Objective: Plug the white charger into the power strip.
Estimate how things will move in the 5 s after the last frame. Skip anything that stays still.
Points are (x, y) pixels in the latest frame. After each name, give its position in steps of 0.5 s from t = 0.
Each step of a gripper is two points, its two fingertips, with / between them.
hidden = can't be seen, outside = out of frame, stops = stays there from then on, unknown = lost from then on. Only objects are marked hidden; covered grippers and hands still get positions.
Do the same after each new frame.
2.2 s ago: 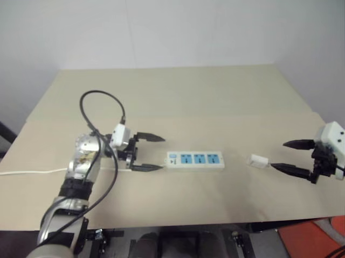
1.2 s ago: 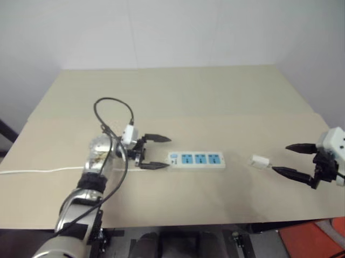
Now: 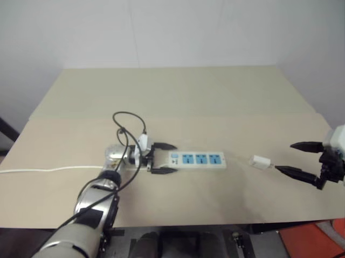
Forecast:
white charger: (261, 162) (261, 162) (261, 162) (262, 162) (262, 162) (261, 161) (260, 160) (258, 156) (238, 142) (202, 135) (187, 148)
white power strip with blue sockets: (197, 160) (198, 159) (198, 159) (199, 159) (202, 163) (203, 165) (203, 164) (202, 164) (199, 163) (195, 163) (194, 165)
left gripper: (177, 148)/(178, 170) (178, 149)/(179, 169) (178, 150)/(180, 169) (179, 150)/(181, 169) (182, 152)/(182, 172) (183, 154)/(183, 173) (182, 153)/(182, 173) (182, 153)/(182, 172) (180, 153)/(180, 172) (176, 153)/(176, 172) (175, 155)/(175, 174)
right gripper: (289, 146)/(274, 167) (291, 148)/(276, 168) (288, 146)/(274, 168) (271, 143)/(260, 163) (260, 145)/(253, 162) (260, 150)/(254, 167) (257, 151)/(252, 166) (255, 147)/(251, 160) (235, 135)/(231, 145) (198, 129)/(194, 136) (183, 142)/(180, 151)

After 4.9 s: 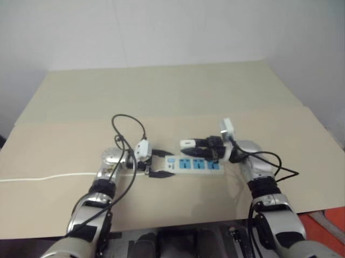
white charger: (188, 148) (185, 149) (185, 151) (186, 152) (188, 154) (188, 157) (190, 159) (193, 160) (193, 159) (191, 159) (188, 157)
white power strip with blue sockets: (194, 165) (195, 166) (195, 166) (195, 166) (196, 167) (198, 168) (199, 169) (201, 169) (201, 169) (199, 168) (196, 166)
left gripper: (175, 155)/(175, 174) (175, 156)/(176, 176) (175, 156)/(175, 176) (175, 156)/(176, 176) (177, 157)/(177, 176) (178, 158)/(178, 177) (179, 159)/(180, 177) (181, 159)/(182, 177) (181, 159)/(182, 177) (180, 159)/(181, 177) (177, 157)/(178, 176)
right gripper: (184, 142)/(180, 150) (182, 143)/(178, 152) (182, 145)/(178, 154) (182, 147)/(178, 156) (184, 149)/(180, 158) (185, 151)/(182, 161) (187, 153)/(183, 163) (190, 153)/(187, 164) (190, 153)/(187, 163) (199, 151)/(197, 164) (213, 148)/(211, 166)

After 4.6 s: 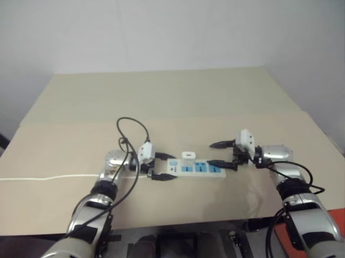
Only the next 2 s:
left gripper: (176, 158)/(177, 177) (177, 156)/(178, 175) (177, 153)/(178, 173) (169, 147)/(169, 171) (138, 145)/(134, 172)
right gripper: (209, 146)/(206, 162) (215, 149)/(213, 166) (218, 150)/(217, 169) (225, 149)/(224, 169) (251, 148)/(251, 172)

